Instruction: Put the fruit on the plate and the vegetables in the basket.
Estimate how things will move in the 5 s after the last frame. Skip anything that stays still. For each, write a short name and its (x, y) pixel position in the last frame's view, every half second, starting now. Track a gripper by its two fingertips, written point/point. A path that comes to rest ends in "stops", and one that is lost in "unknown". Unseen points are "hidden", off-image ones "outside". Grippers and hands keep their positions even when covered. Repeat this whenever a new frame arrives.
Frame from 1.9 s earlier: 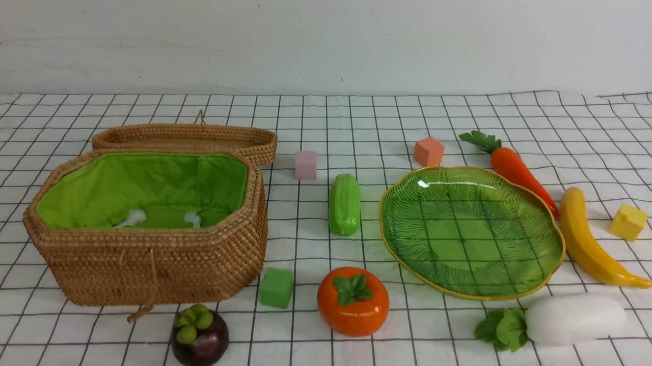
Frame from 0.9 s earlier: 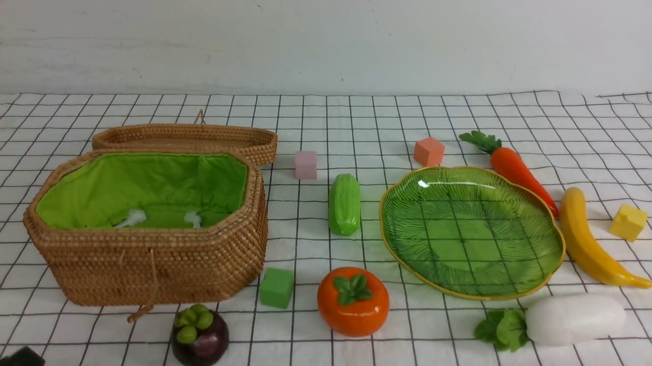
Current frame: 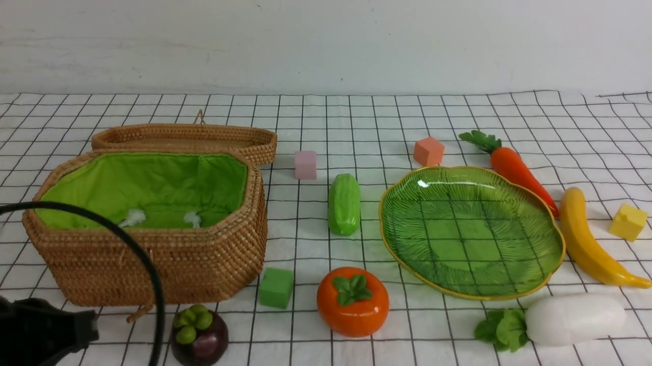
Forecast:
purple mangosteen: (200, 336) (200, 336) (200, 336) (200, 336) (200, 336) (200, 336) (183, 339) (432, 226) (486, 234) (470, 248) (448, 227)
robot's left gripper: (81, 333)/(81, 333) (137, 358)/(137, 358) (133, 344)/(133, 344) (176, 360)/(178, 361) (167, 320)/(228, 333) (185, 325)/(232, 335) (153, 319)/(208, 330) (412, 204)/(450, 233) (477, 215)/(511, 242) (471, 211)/(510, 245) (356, 228)/(356, 228)

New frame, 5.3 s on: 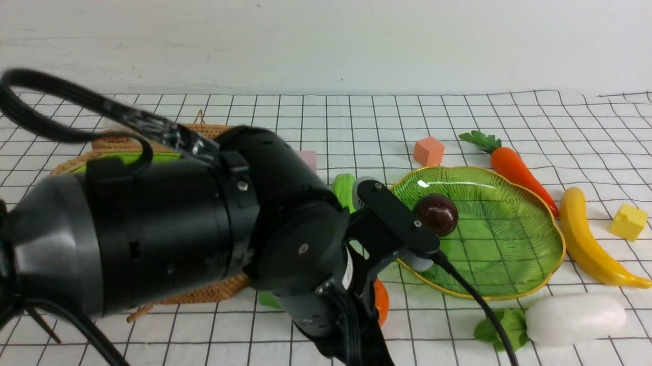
orange persimmon: (352, 301) hidden hidden hidden (497, 248) (494, 263) stops
green cucumber: (344, 204) (344, 204) (344, 204) (344, 204) hidden (344, 204) (344, 204) (344, 204) (340, 206) (302, 165) (253, 110)
robot's left gripper: (346, 328)/(349, 332) (369, 284)/(398, 339) (359, 279)/(379, 317) (396, 216)/(430, 254) (515, 232)/(545, 266) (497, 224)/(539, 271) (380, 176)/(380, 177) (339, 192)/(378, 208) (332, 207)/(362, 221) (331, 161)/(361, 175) (167, 128)/(187, 160)

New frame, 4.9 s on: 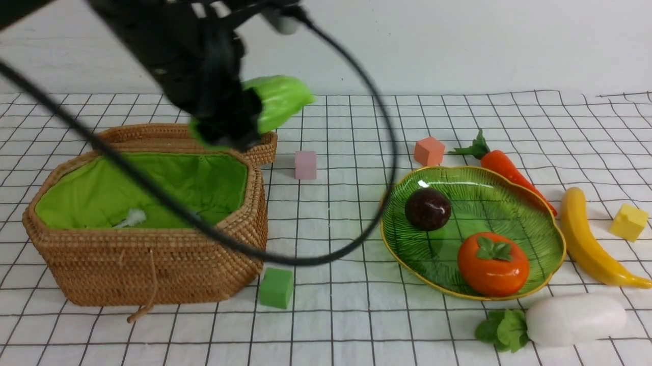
green cucumber: (253, 110) hidden hidden hidden hidden hidden hidden hidden hidden hidden (149, 221)
white radish with green leaves: (556, 321) (556, 321) (556, 321) (556, 321) (555, 321) (553, 320) (551, 319) (501, 327) (309, 231) (137, 143) hidden
robot's left gripper: (222, 112)/(247, 141) (124, 170)/(134, 202) (141, 115)/(172, 128) (171, 365)/(171, 365) (23, 364)/(23, 364) (5, 343)/(5, 343) (2, 335)/(2, 335) outside outside outside outside
robot's right gripper: outside outside outside (630, 247)/(638, 243) (602, 301)/(617, 266) (579, 332)/(579, 282) (563, 348)/(557, 305) outside/(542, 339) (279, 246)/(301, 196) (128, 177)/(152, 135) (229, 120)/(257, 81)

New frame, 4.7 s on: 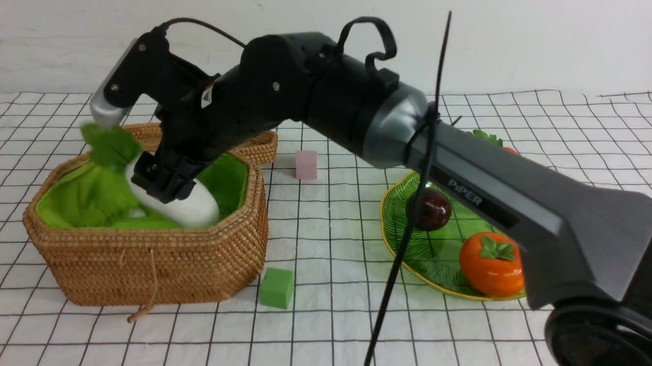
yellow banana: hidden (592, 247) (592, 247) (598, 246) (601, 248) (589, 159) (554, 187) (519, 215) (505, 226) (505, 226) hidden
orange carrot with green leaves: (512, 170) (512, 170) (512, 170) (512, 170) (512, 170) (512, 170) (512, 170) (512, 170) (516, 170) (522, 171) (392, 177)
robot's left gripper: outside (15, 294)/(15, 294) (64, 343)/(64, 343) (62, 337)/(62, 337) (60, 325)/(60, 325) (59, 323)/(60, 324) (58, 319)/(59, 320) (36, 243)/(36, 244) (77, 207)/(78, 208) (96, 209)/(98, 211) outside
robot's right gripper: (143, 182)/(170, 131) (354, 42)/(365, 30) (620, 213)/(642, 210) (581, 262)/(614, 254) (583, 268)/(601, 263) (571, 191)/(588, 180) (522, 229)/(532, 206) (520, 170)/(548, 156) (503, 156)/(534, 156) (500, 170)/(522, 169) (446, 72)/(468, 69)

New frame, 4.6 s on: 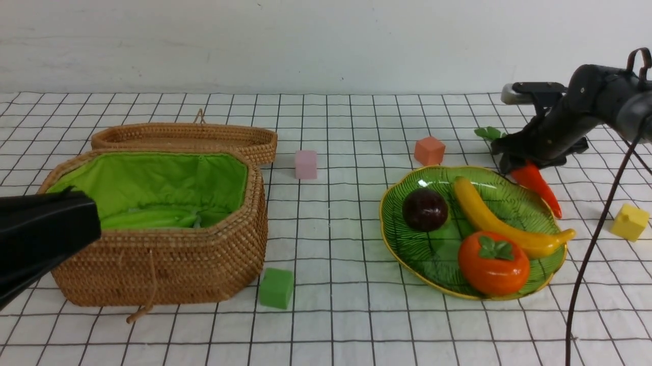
orange carrot with green leaves: (523, 171) (359, 179) (195, 187) (143, 202) (152, 209) stops
robot's left gripper: (92, 212)/(94, 215) outside outside outside outside outside outside outside outside outside outside
robot's right gripper: (504, 168)/(527, 167) (372, 66)/(391, 59) (112, 167)/(131, 140) (127, 143)/(163, 107) (427, 110)/(428, 110) (631, 362)/(635, 360) outside outside outside stops

